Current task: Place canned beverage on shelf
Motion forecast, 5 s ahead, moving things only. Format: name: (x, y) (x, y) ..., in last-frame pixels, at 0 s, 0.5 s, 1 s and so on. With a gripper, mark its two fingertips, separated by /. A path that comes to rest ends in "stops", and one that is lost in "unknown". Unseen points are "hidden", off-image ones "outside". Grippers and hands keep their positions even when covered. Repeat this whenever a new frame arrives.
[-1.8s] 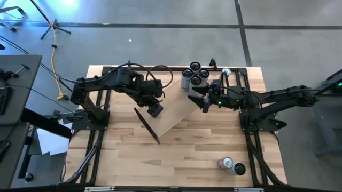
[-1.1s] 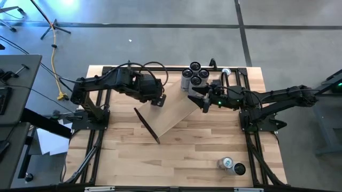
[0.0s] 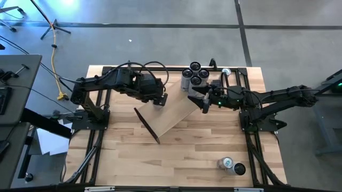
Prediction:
robot's left gripper: (151, 97)/(159, 99) (150, 96)/(161, 99) (150, 100)/(160, 104) (150, 105)/(158, 112) (146, 103)/(150, 111) (152, 89)/(152, 102) (154, 88)/(154, 101) (155, 89)/(155, 101) (157, 91)/(157, 103) stops

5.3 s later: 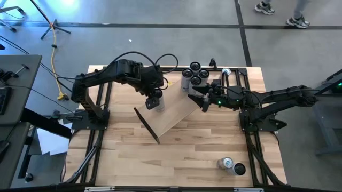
tall silver can with black top: (158, 100) (164, 96) (169, 91) (174, 88) (176, 87) stops
robot's left gripper: (155, 91)/(157, 99) (161, 86)/(164, 94) (168, 83)/(171, 91) (172, 78)/(176, 86) (175, 78)/(178, 85) (175, 78)/(179, 86) (175, 77)/(178, 85) (175, 77)/(179, 86) (176, 76)/(180, 85) (175, 75)/(180, 87) (175, 79)/(179, 93)

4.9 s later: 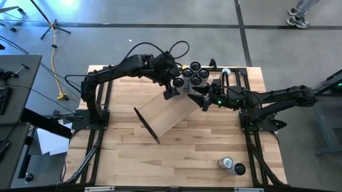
robot's left gripper: (175, 80)/(179, 93) (167, 70)/(172, 85) (154, 67)/(159, 82) (141, 66)/(147, 80) (141, 65)/(147, 80) (141, 65)/(147, 80) (141, 65)/(147, 80) (141, 65)/(147, 80) (149, 68)/(156, 82) stops
robot's right gripper: (188, 94)/(192, 88) (188, 96)/(191, 89) (182, 106)/(185, 100) (178, 102)/(178, 102) (175, 97)/(175, 97) (175, 95)/(175, 95) (173, 96)/(173, 96) (182, 107)/(182, 107) (187, 103)/(187, 103) (182, 97)/(182, 97) (182, 94)/(182, 94)

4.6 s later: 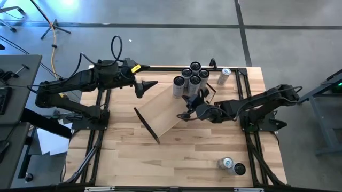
robot's left gripper: (150, 67)/(157, 80) (150, 68)/(157, 80) (150, 68)/(157, 80) (150, 68)/(157, 80) (150, 68)/(157, 80) (150, 68)/(157, 81) (152, 71)/(157, 86) (155, 75)/(160, 89) (143, 80)/(142, 94) (140, 79)/(137, 92) (144, 81)/(143, 92)
robot's right gripper: (182, 96)/(182, 96) (182, 93)/(182, 93) (182, 91)/(182, 91) (181, 89)/(181, 89) (180, 88)/(180, 88) (181, 90)/(181, 90) (197, 75)/(197, 75) (198, 72)/(198, 72) (201, 91)/(201, 91) (200, 93)/(200, 93) (203, 109)/(204, 105)

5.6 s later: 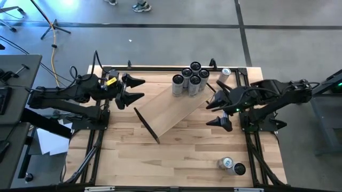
robot's right gripper: (207, 124)/(206, 109) (204, 117)/(205, 102) (206, 125)/(205, 109) (220, 146)/(217, 130) (235, 166)/(235, 149) (241, 175)/(243, 158) (240, 173)/(244, 157) (236, 179)/(241, 163) (235, 179)/(240, 163) (237, 176)/(240, 165) (241, 184)/(242, 173)

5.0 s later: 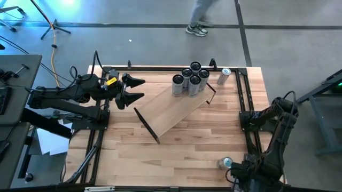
tall silver can with black top: hidden (213, 187) (197, 161) (198, 142) (192, 123) (186, 110) (188, 106) (187, 105) stops
robot's right gripper: (241, 184)/(242, 173) (221, 190)/(220, 180) (204, 160)/(202, 149) (214, 146)/(211, 134) (204, 130)/(204, 118) (189, 112)/(192, 100) (188, 112)/(190, 102) (191, 108)/(193, 99) (190, 107)/(193, 97) stops

